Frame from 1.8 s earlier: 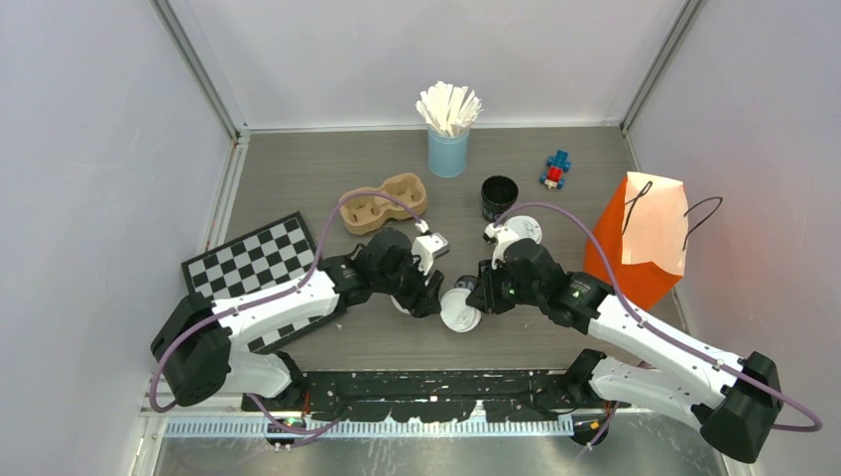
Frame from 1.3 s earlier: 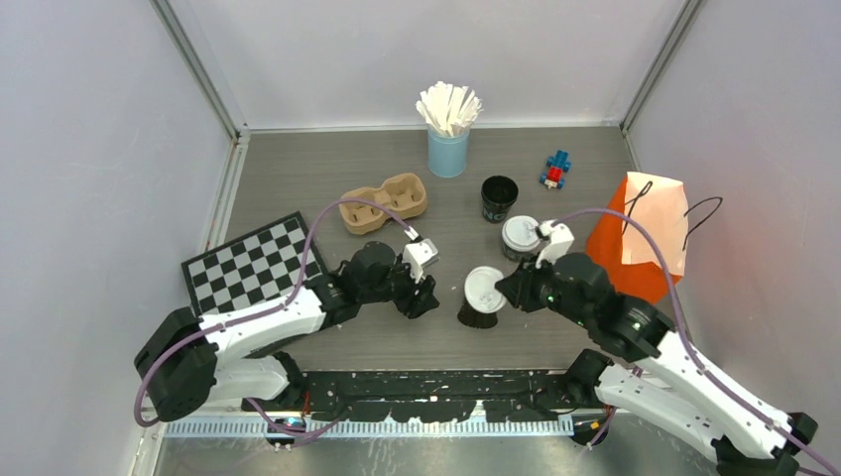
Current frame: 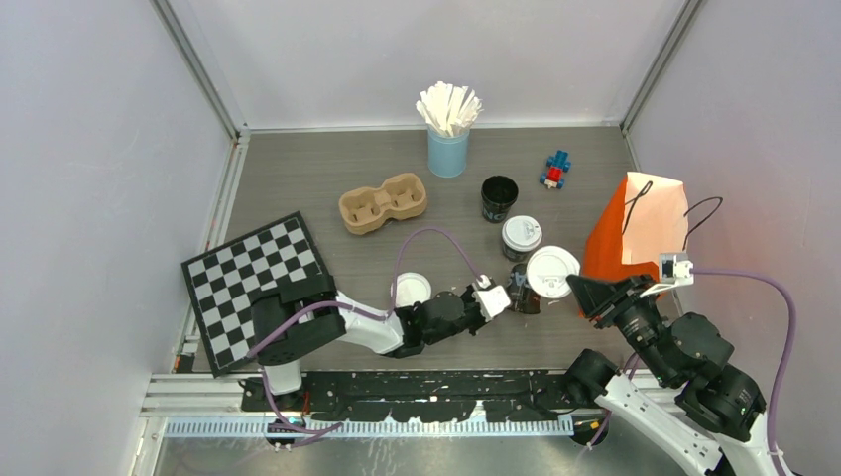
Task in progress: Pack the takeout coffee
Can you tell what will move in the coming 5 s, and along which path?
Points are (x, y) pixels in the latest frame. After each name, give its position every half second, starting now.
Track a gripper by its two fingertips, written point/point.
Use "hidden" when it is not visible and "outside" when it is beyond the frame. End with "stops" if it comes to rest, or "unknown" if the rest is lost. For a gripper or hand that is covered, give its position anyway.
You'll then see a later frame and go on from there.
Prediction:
black coffee cup: (524, 289) (506, 303) (490, 314) (490, 311) (497, 306) (504, 299) (513, 289) (517, 287) (495, 288) (449, 319) (429, 338)
white sip lid: (553, 272) (545, 278) (536, 283) (537, 282) (537, 281) (541, 280) (566, 275) (574, 274) (562, 279) (530, 289) (510, 293)
robot's left gripper: (500, 301)/(500, 301) (487, 314)/(487, 314) (477, 310)/(478, 311) (474, 319)/(486, 346) (473, 304)/(487, 327) (488, 307)/(510, 337) (504, 287)/(532, 310) (508, 286)/(509, 286) (474, 286)/(474, 286) (426, 300)/(427, 300) (415, 329)/(416, 329)
robot's right gripper: (569, 275)/(573, 275) (569, 280)/(573, 280) (551, 284)/(555, 284) (554, 283)/(558, 283) (554, 283)/(558, 282) (556, 282)/(560, 281) (589, 277)/(593, 277) (593, 279)/(597, 279) (580, 282)/(584, 282) (537, 291)/(541, 290) (524, 290)/(528, 289)

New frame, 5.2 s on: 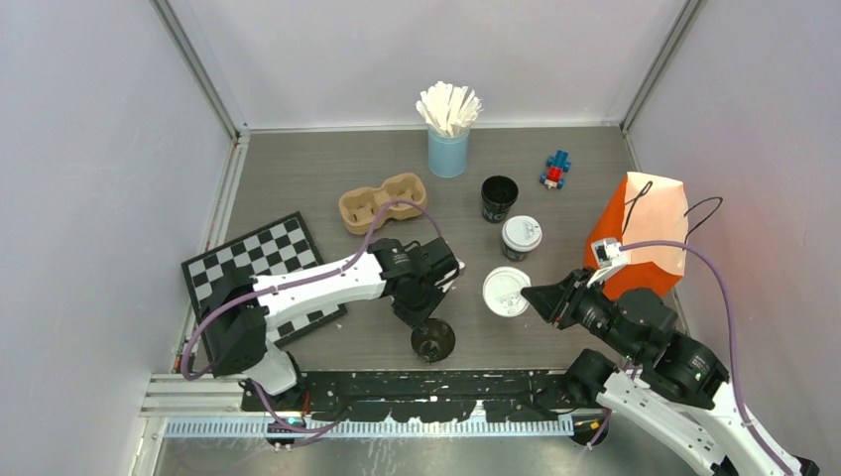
white sip lid: (506, 292) (494, 293) (449, 313) (435, 324) (431, 330) (432, 331) (433, 331) (434, 335) stops
robot's left gripper: (418, 329)/(419, 330) (415, 314)/(433, 325) (372, 271)/(406, 284) (382, 304)/(407, 316) (397, 316)/(413, 322) (401, 321)/(414, 325) stops
robot's right gripper: (522, 289)/(527, 288) (510, 291)/(514, 290) (464, 305)/(467, 305) (447, 313)/(451, 314) (443, 322)/(447, 323) (446, 322)/(450, 322) (446, 321)/(450, 322) (447, 327)/(452, 327) stops

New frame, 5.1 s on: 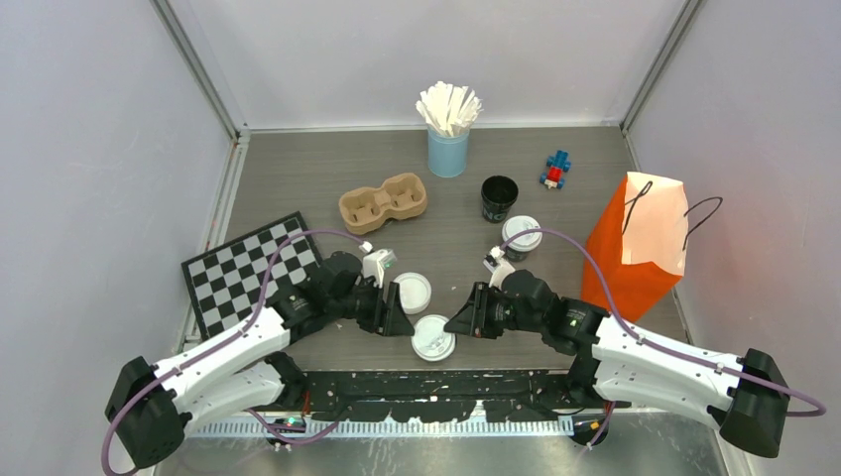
robot's left gripper: (401, 326)/(413, 330) (404, 326)/(415, 329) (402, 326)/(417, 331) (404, 326)/(418, 330) (405, 326)/(419, 330) (412, 323)/(424, 326) (415, 323)/(427, 326) (414, 326)/(427, 329) (413, 328)/(424, 331) stops
robot's right gripper: (446, 328)/(451, 329) (447, 327)/(453, 328) (448, 326)/(455, 327) (449, 325)/(457, 326) (451, 322)/(463, 324) (452, 325)/(461, 327) (457, 330)/(465, 331) (456, 328)/(469, 330) (451, 337)/(463, 338) stops

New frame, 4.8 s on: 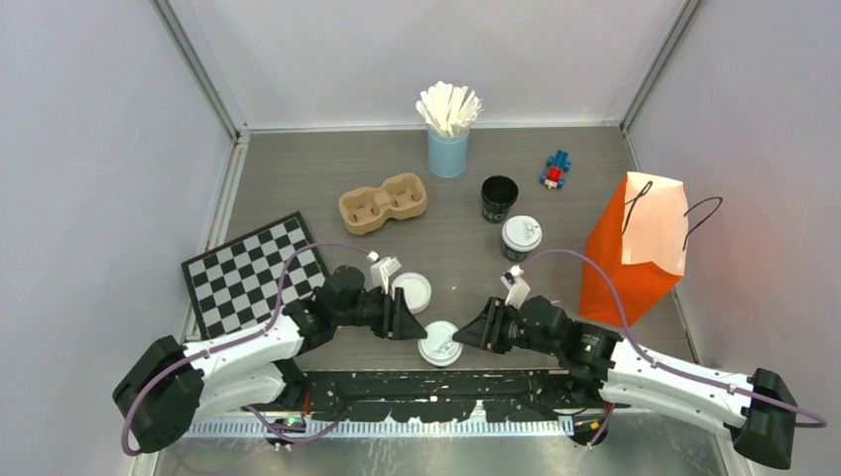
robot's left gripper: (417, 331)/(425, 333) (417, 331)/(425, 333) (411, 333)/(422, 335) (417, 332)/(428, 334) (417, 331)/(428, 333) (418, 331)/(428, 333) (419, 333)/(429, 335) (416, 332)/(426, 334) (412, 315)/(431, 322) (344, 275)/(380, 286) (320, 278)/(358, 288)
robot's right gripper: (455, 338)/(462, 340) (454, 338)/(460, 339) (452, 333)/(458, 334) (451, 332)/(461, 333) (452, 337)/(466, 337) (447, 347)/(458, 347) (453, 349)/(460, 350) (446, 346)/(455, 347) (452, 326)/(477, 322) (424, 344)/(454, 321) (418, 350)/(446, 323)

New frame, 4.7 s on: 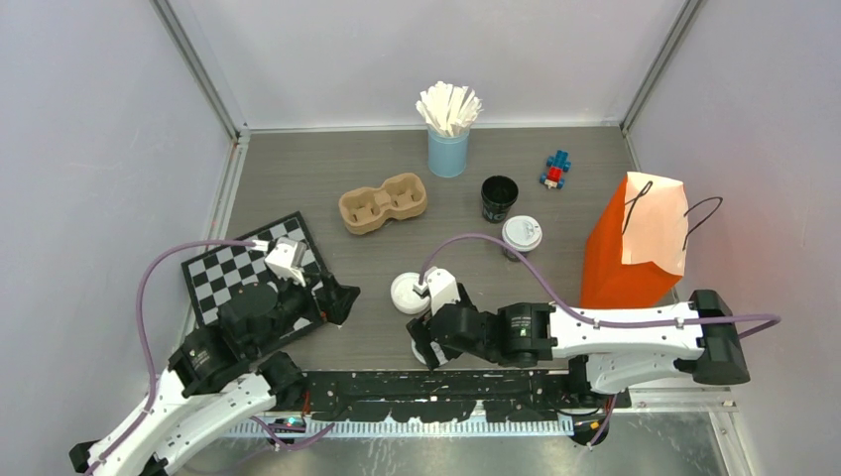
black coffee cup: (432, 345) (432, 345) (432, 345) (431, 345) (429, 345) (430, 345) (451, 326) (485, 243) (466, 225) (464, 217) (463, 214)
white sip lid: (432, 345) (432, 345) (432, 345) (431, 345) (429, 346) (430, 346) (451, 325) (485, 241) (466, 218) (464, 211) (464, 206)
robot's right gripper: (420, 346)/(449, 321) (418, 350)/(446, 324) (418, 351)/(446, 324) (417, 351)/(446, 323) (413, 353)/(442, 325) (413, 358)/(439, 331) (436, 330)/(465, 308) (469, 238)/(502, 229) (453, 216)/(484, 209) (447, 205)/(480, 198) (447, 198)/(482, 190)

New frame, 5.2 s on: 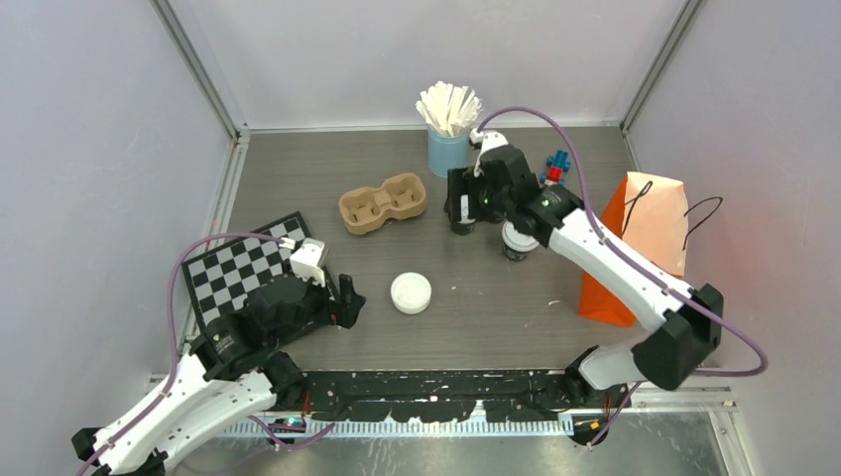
plain white lid: (410, 292) (410, 292) (409, 293) (405, 296) (397, 300) (397, 301) (381, 301) stops
orange paper bag: (635, 247) (635, 247) (635, 247) (634, 247) (633, 247) (633, 247) (633, 248) (632, 250) (623, 249) (653, 221) (562, 216)
robot's left gripper: (327, 286)/(364, 297) (374, 290)/(395, 298) (444, 283)/(453, 287) (435, 277)/(446, 280) (410, 277)/(423, 281) (426, 291)/(437, 294) (418, 305)/(428, 309) (407, 300)/(417, 304) (415, 268)/(428, 273) (397, 277)/(417, 283) (372, 261)/(410, 265)
robot's right gripper: (446, 210)/(479, 204) (453, 252)/(484, 244) (490, 255)/(530, 245) (516, 242)/(558, 237) (574, 218)/(624, 224) (581, 224)/(633, 233) (598, 223)/(650, 233) (594, 220)/(639, 232) (617, 216)/(622, 218) (653, 187)/(654, 187) (574, 194)/(574, 194)

